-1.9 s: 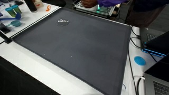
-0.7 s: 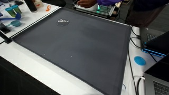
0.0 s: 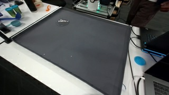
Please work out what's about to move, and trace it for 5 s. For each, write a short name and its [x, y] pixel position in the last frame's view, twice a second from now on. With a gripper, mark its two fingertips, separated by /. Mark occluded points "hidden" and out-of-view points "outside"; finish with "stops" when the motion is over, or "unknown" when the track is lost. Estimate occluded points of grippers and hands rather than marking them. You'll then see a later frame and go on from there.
thin wooden stick: hidden hidden hidden hidden hidden hidden hidden hidden [57, 3] [57, 4] [57, 9]
gripper: outside outside outside outside outside outside outside outside outside outside [55, 3]/[56, 5]

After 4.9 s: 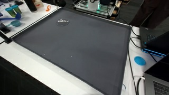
thin wooden stick: [57, 7] [58, 13] [59, 17] [58, 19] [58, 19] [56, 17] [54, 15] [54, 13] [57, 13] [59, 12] [58, 13]
gripper: [55, 2]/[57, 3] [57, 9]/[58, 10] [58, 14]/[59, 15] [57, 15]/[58, 16] [56, 15]/[58, 17] [54, 13]/[55, 14] [52, 10]/[53, 11] [51, 9]/[52, 9] [54, 9]/[55, 9] [56, 9]/[57, 9] [56, 10]/[57, 10]

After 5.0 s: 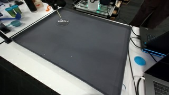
thin wooden stick: [58, 13] [58, 13] [58, 14] [58, 14] [58, 13] [57, 11] [57, 8] [58, 5] [59, 7] [60, 12] [60, 17]
gripper: [56, 10]/[57, 10] [56, 11]/[57, 10] [56, 11]/[57, 10] [56, 11]/[57, 11] [55, 10]/[56, 10] [54, 8]/[55, 8] [54, 3]/[55, 4] [56, 0]/[57, 1] [56, 1]/[57, 1] [58, 9]/[59, 10] [58, 14]/[59, 14]

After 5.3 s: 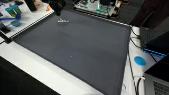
gripper: [58, 15]/[59, 16] [58, 17]/[59, 17] [57, 17]/[59, 17] [57, 17]/[58, 17] [58, 17]/[59, 17] [57, 16]/[58, 17] [56, 14]/[57, 14] [57, 11]/[58, 11] [60, 11]/[61, 12] [59, 12]/[60, 14] [58, 15]/[59, 16]

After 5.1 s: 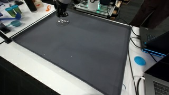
thin wooden stick: [59, 19] [58, 20] [57, 20] [57, 20] [55, 19] [53, 17] [52, 17] [55, 17] [57, 18] [61, 20] [62, 22]
gripper: [58, 15]/[59, 17] [56, 17]/[57, 18] [56, 17]/[57, 19] [56, 17]/[57, 18] [54, 16]/[55, 17] [51, 14]/[52, 15] [49, 13]/[50, 14] [52, 14]/[53, 14] [53, 15]/[54, 15] [57, 18]/[58, 17] [59, 19]/[60, 19]

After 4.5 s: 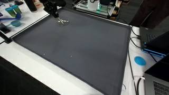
thin wooden stick: [60, 20] [61, 22] [62, 23] [63, 24] [62, 25] [62, 25] [60, 23] [58, 19] [58, 14] [59, 11] [60, 10]
gripper: [57, 18]/[58, 17] [59, 19]/[60, 19] [60, 21]/[61, 21] [60, 22]/[61, 21] [59, 22]/[60, 21] [59, 22]/[59, 22] [57, 21]/[58, 20] [55, 16]/[56, 16] [55, 10]/[56, 10] [56, 6]/[58, 7] [57, 6]/[58, 6]

